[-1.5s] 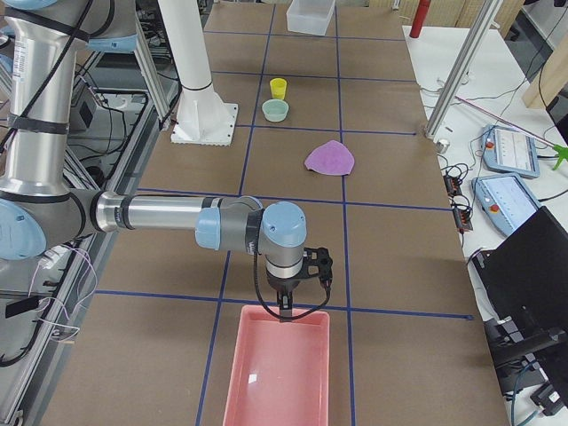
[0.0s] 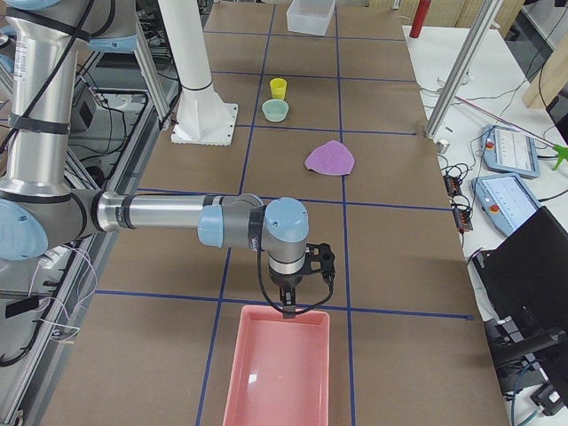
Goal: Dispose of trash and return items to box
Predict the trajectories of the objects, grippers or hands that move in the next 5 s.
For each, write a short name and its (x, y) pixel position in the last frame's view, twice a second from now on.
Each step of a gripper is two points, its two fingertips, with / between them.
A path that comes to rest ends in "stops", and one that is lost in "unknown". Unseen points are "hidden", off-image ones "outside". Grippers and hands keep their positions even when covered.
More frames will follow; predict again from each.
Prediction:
yellow cup: (278, 88) (278, 88) (278, 88) (278, 88) (278, 88) (278, 88) (278, 88) (284, 71) (295, 45) (305, 20) (308, 9)
robot's left gripper: outside outside outside outside/(305, 0) (295, 35)/(292, 42) (279, 63)/(275, 71) (274, 75)/(271, 81) (273, 78)/(273, 78) (280, 50)/(280, 50) (298, 8)/(297, 9) outside
robot's right gripper: (285, 281)/(288, 313) (295, 263)/(300, 295) (315, 222)/(322, 251) (321, 183)/(325, 207) (316, 167)/(318, 189) stops

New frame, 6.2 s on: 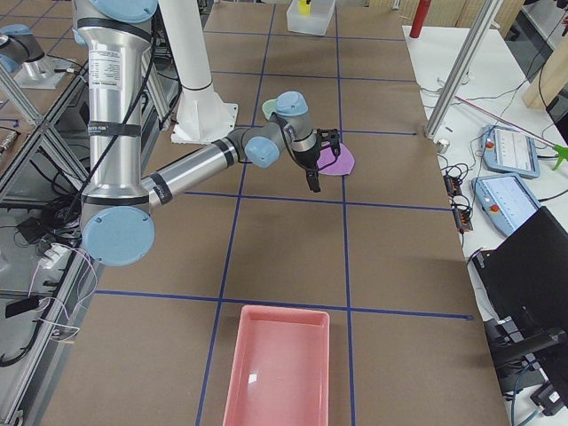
pale green bowl: (275, 110) (275, 110) (275, 110) (275, 110) (275, 110) (275, 110) (275, 110) (275, 110) (275, 110) (276, 102) (286, 78)
robot's left gripper: outside outside outside outside outside (304, 24)/(304, 31) (282, 64)/(281, 73) (276, 85)/(274, 95) (273, 95)/(271, 101) (272, 96)/(272, 96) (284, 67)/(284, 67)

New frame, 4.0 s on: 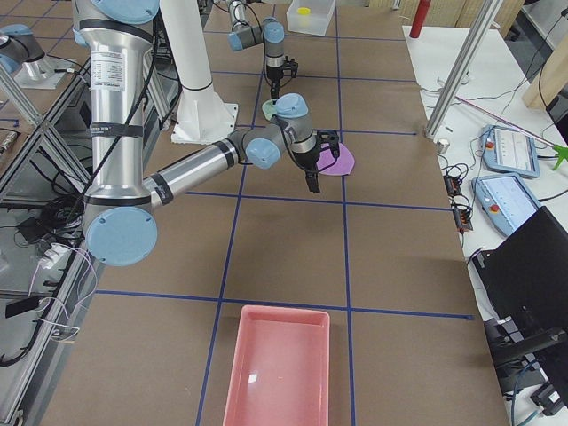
pale green bowl: (275, 110) (276, 102) (286, 78) (303, 42) (316, 11) stops
robot's left gripper: (273, 95)/(271, 101) (272, 96)/(272, 96) (284, 66)/(284, 66) (305, 25)/(305, 25) outside outside outside outside outside outside outside
robot's right gripper: (315, 171)/(317, 192) (316, 171)/(318, 191) (317, 172)/(319, 192) (317, 172)/(319, 192) (317, 172)/(319, 192) (317, 171)/(319, 191) (319, 168)/(321, 188) (321, 167)/(324, 187) (329, 158)/(332, 177) (341, 143)/(342, 160) (339, 142)/(339, 158)

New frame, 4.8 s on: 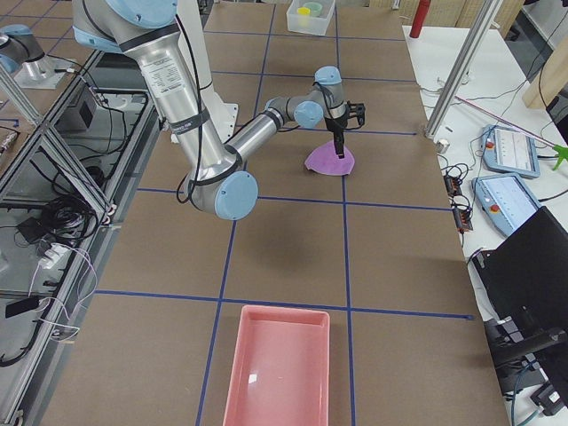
purple cloth: (330, 159) (330, 159) (330, 159) (330, 159) (331, 158) (335, 156) (343, 154) (344, 167) (334, 202) (311, 263) (282, 332)
robot's right gripper: (341, 142)/(341, 158) (334, 142)/(332, 156) (336, 136)/(333, 149) (334, 139)/(331, 151) (329, 143)/(327, 150) (336, 145)/(336, 145) (345, 139)/(345, 140) (348, 153)/(348, 153) (342, 184)/(342, 185) (316, 243)/(316, 244) (290, 318)/(291, 320)

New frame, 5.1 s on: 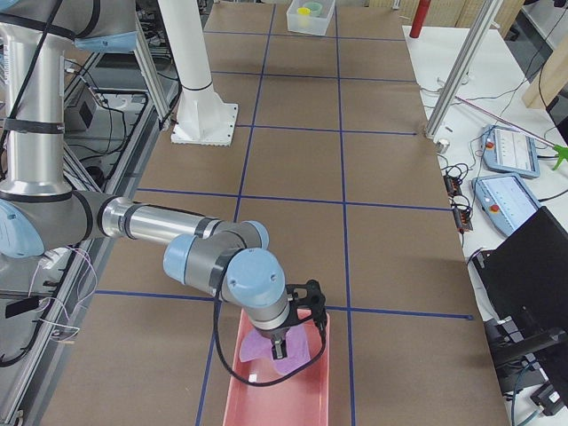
purple cloth: (276, 347) (277, 360) (277, 373) (279, 379) (282, 379) stops
robot's right gripper: (281, 335)/(282, 336) (253, 364)/(253, 366) (269, 368)/(269, 369) (286, 373)/(286, 375) (284, 370)/(285, 374) (310, 317)/(314, 350) (324, 264)/(324, 296) (297, 262)/(300, 291) (289, 269)/(293, 298) (287, 275)/(291, 304) (294, 277)/(300, 306)

